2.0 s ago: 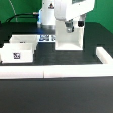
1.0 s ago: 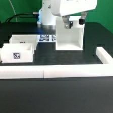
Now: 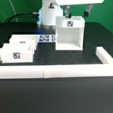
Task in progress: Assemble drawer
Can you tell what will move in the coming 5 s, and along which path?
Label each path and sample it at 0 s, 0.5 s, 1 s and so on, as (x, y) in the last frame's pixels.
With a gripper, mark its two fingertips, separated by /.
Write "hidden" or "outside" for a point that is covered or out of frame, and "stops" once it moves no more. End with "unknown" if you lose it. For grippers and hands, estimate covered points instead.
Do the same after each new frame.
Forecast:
white drawer housing: (70, 32) (70, 32) (70, 32) (70, 32) (70, 32) (69, 32) (69, 32) (66, 34) (65, 39) (68, 46) (69, 48)
gripper: (70, 18)/(85, 17) (70, 15)/(86, 14) (71, 15)/(87, 15) (73, 20)/(88, 20) (74, 23)/(89, 23) (81, 23)/(82, 23) (81, 23)/(82, 23) (79, 24)/(79, 24) (78, 28)/(79, 28) (83, 34)/(84, 33) (85, 35)/(86, 35)

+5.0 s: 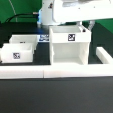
white drawer housing: (69, 48) (70, 46) (71, 46) (73, 45) (81, 44) (87, 43) (88, 44) (91, 47) (92, 48) stops
gripper: (85, 35)/(86, 35) (86, 34)/(87, 34) (87, 34)/(88, 34) (85, 34)/(86, 34) (88, 33)/(89, 33) (90, 34)/(90, 34) (92, 36)/(93, 36) (96, 38)/(97, 38) (98, 39)/(98, 40) (97, 39)/(99, 40) (95, 38)/(103, 41)

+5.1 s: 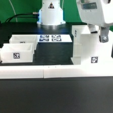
gripper: (95, 38)/(103, 41) (89, 25)/(101, 25) (84, 19)/(98, 18) (69, 16)/(91, 12) (57, 20)/(78, 17) (29, 28)/(49, 26) (27, 29)/(47, 27) (20, 40)/(39, 39) (22, 48)/(40, 47) (23, 48)/(41, 47) (24, 53)/(41, 52)

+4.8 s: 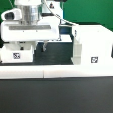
white drawer with knob: (17, 53) (17, 53) (17, 53) (18, 52) (20, 51) (26, 49) (28, 47) (33, 50) (36, 51) (41, 52) (44, 53)
gripper: (23, 52)/(41, 51) (24, 53)/(41, 53) (28, 53)/(37, 53) (32, 53)/(33, 53) (33, 53)/(34, 53) (40, 47)/(41, 47) (40, 46)/(41, 46) (41, 48)/(42, 48) (41, 48)/(41, 48) (39, 48)/(40, 48) (39, 49)/(39, 48)

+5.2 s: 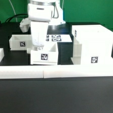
white drawer with knob: (44, 54) (51, 55) (53, 56) (55, 56) (56, 57) (60, 58) (61, 58) (64, 58) (66, 58) stops
gripper: (39, 49)/(39, 49) (47, 51)/(47, 50) (47, 51)/(47, 51) (49, 52)/(49, 51) (51, 53)/(51, 53) (54, 54)/(54, 54) (54, 54)/(54, 54) (58, 54)/(58, 53) (59, 54)/(58, 54) stops

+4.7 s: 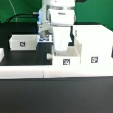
white drawer with knob: (66, 59) (66, 59) (66, 59) (66, 59) (66, 59) (66, 59) (66, 59) (66, 59) (67, 59) (67, 59) (69, 59)
gripper: (58, 55)/(58, 54) (58, 55)/(58, 54) (59, 55)/(59, 55) (60, 55)/(60, 55) (59, 55)/(59, 55) (59, 55)/(59, 55) (59, 55)/(59, 54) (59, 55)/(59, 54) (59, 55)/(59, 54) (60, 55)/(60, 55) (61, 56)/(61, 55)

